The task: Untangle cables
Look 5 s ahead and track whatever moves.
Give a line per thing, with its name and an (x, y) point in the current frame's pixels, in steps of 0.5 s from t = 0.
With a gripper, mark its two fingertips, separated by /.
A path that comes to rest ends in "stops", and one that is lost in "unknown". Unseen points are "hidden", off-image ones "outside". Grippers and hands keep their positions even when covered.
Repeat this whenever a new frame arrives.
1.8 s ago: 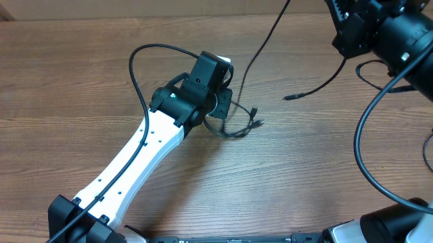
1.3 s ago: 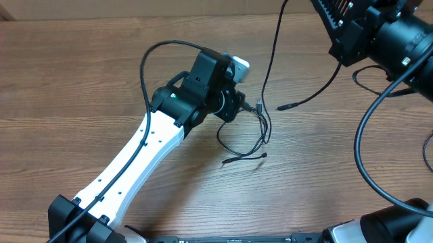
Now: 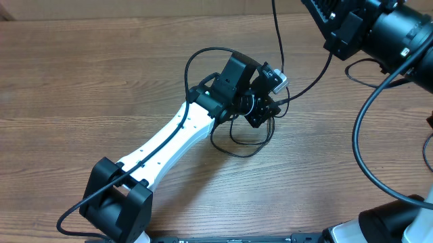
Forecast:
longer black cable: (292, 62) (297, 61) (303, 58) (304, 54) (277, 55) (243, 61) (229, 56) (218, 61) (220, 67) (237, 64) (267, 59)
shorter black USB cable: (244, 136) (246, 134) (248, 132) (242, 132) (217, 140) (208, 149) (207, 142) (210, 137) (210, 140) stops
robot's left gripper: (275, 106)/(280, 111) (284, 75)/(294, 83) (305, 78)/(306, 78) (262, 79)/(262, 79) (237, 44)/(237, 44) (227, 11)/(227, 11) outside outside outside outside outside
robot's right gripper: outside outside (305, 10)/(305, 10) outside (308, 22)/(333, 33) (260, 50)/(284, 43) (245, 58)/(256, 39) (211, 64)/(215, 34) (214, 41)/(214, 41) (225, 36)/(225, 36) (308, 4)/(308, 4)

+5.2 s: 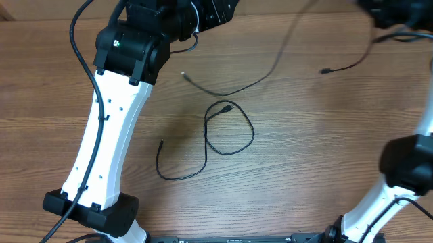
longer black cable: (281, 57) (369, 77) (372, 93) stops
robot's left gripper: (222, 4)/outside (221, 22)/(238, 17) (222, 32)/(239, 27) (208, 56)/(216, 56) (229, 95)/(234, 96) (242, 102)/(249, 105) (243, 100)/(253, 104) (246, 97)/(257, 102) (247, 97)/(259, 101) stops
robot's right gripper: outside outside outside (364, 9)/(385, 11) (338, 22)/(368, 26) (322, 43)/(342, 48) (316, 40)/(335, 43) (321, 52)/(324, 53) (315, 51)/(329, 53) (312, 50)/(320, 52) (316, 51)/(316, 51)

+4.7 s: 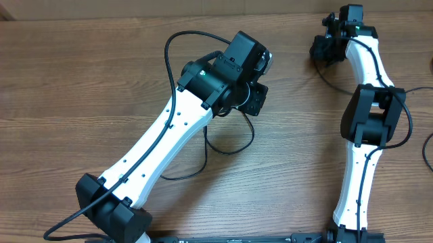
longer black cable: (371, 93) (375, 91) (401, 94) (413, 107) (407, 118) stops
shorter black USB cable: (210, 140) (210, 140) (210, 140) (210, 140) (210, 140) (210, 140) (210, 140) (210, 140) (210, 141) (211, 141) (220, 121)
robot's left gripper: (250, 97)/(262, 101) (250, 97)/(261, 101) (251, 98)/(262, 102) (253, 100)/(264, 104) (242, 122)/(246, 123) (219, 149)/(226, 151) (202, 143)/(214, 145) (203, 135)/(216, 138) (195, 128)/(210, 130) (209, 131)/(209, 131) (229, 103)/(229, 103)
robot's right gripper: (315, 52)/(315, 52) (329, 40)/(329, 40) outside outside outside outside outside (399, 9)/outside (397, 12)/outside (396, 12)/outside (398, 10)/outside

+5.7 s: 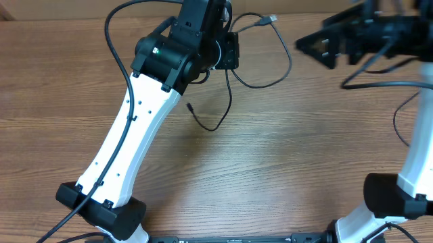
shorter black USB cable: (239, 69) (225, 61) (222, 52) (222, 44) (230, 57) (243, 99) (246, 109) (246, 109) (248, 111) (252, 115) (251, 114)
robot's left gripper: (231, 50)/(231, 50) (211, 40)/(211, 40) (195, 27)/(195, 27) (206, 25)/(206, 25) (213, 27)/(215, 25) (221, 34)/(224, 31) (215, 60)/(227, 60) (235, 94)/(245, 98) (246, 112)/(252, 115) (246, 111)/(254, 115) (247, 118)/(248, 119)
robot's right gripper: (295, 47)/(318, 27) (248, 64)/(265, 40) (223, 76)/(234, 48) (216, 70)/(216, 69) (235, 43)/(235, 43) (357, 2)/(357, 2) (364, 11)/(381, 2) (356, 13)/(371, 2) (351, 13)/(365, 2) (348, 13)/(361, 0) (352, 11)/outside

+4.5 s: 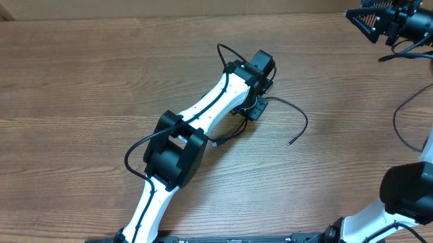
shorter black USB cable: (252, 115) (251, 114) (253, 106) (248, 74) (250, 51) (245, 52) (263, 48) (342, 43) (401, 73) (411, 95) (411, 95)
robot's left gripper: (246, 111)/(254, 115) (247, 118)/(248, 119) (254, 86)/(254, 86) (264, 18)/(264, 18) outside outside outside outside outside outside/(237, 3) (81, 40)/(141, 40)
robot's right gripper: (348, 13)/(361, 0) (352, 11)/outside (354, 13)/outside (350, 23)/(378, 10) (286, 33)/(305, 10) (243, 32)/(250, 17) (267, 10)/(267, 10) (405, 1)/(405, 1) outside outside (426, 6)/outside

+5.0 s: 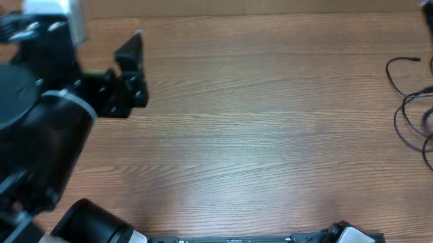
robot's left gripper: (81, 40)/(141, 40) (70, 57)/(116, 53) (83, 137)/(120, 124) (119, 151)/(149, 141) (129, 136)/(167, 120) (136, 125)/(172, 108) (154, 132)/(190, 120) (135, 104)/(170, 88) (90, 131)/(112, 111) (63, 153)/(80, 133) (73, 153)/(92, 135)
robot's right gripper: (426, 6)/outside (398, 58)/outside (378, 103)/outside (344, 141)/(390, 136) (327, 153)/(366, 148) (325, 154)/(362, 151) stops

